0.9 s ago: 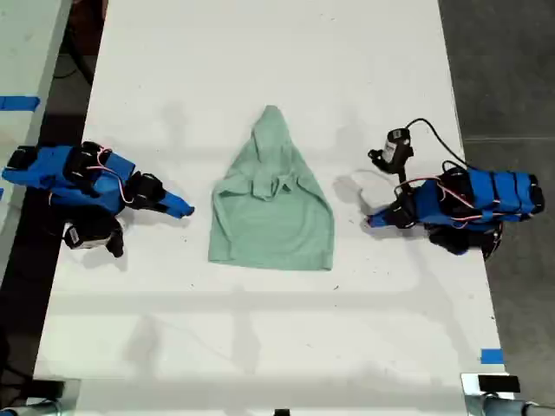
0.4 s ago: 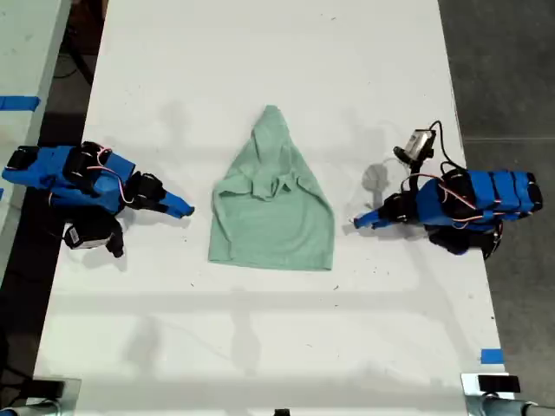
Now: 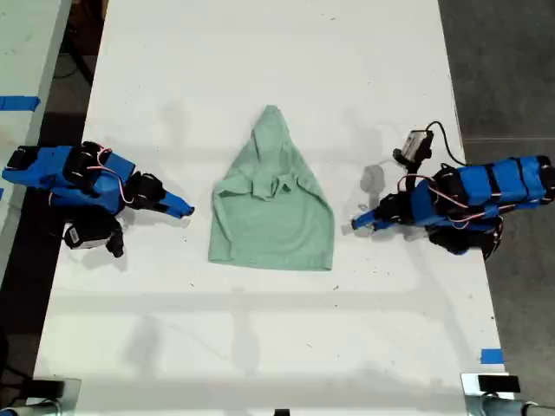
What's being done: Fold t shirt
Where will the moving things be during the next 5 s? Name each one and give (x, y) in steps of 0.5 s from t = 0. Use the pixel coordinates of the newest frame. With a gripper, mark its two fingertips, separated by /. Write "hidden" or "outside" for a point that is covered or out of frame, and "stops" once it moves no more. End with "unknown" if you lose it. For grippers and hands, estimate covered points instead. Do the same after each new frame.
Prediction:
robot's right gripper: (376, 228)/(361, 224) (347, 230)/(329, 227) (334, 230)/(333, 229) (314, 219)/(313, 219) (281, 221)/(280, 221) (270, 222)/(266, 223) (305, 204)/(300, 205) (365, 202)/(363, 201) (378, 216)/(376, 216) (375, 216)/(371, 216) (374, 216)/(369, 217)

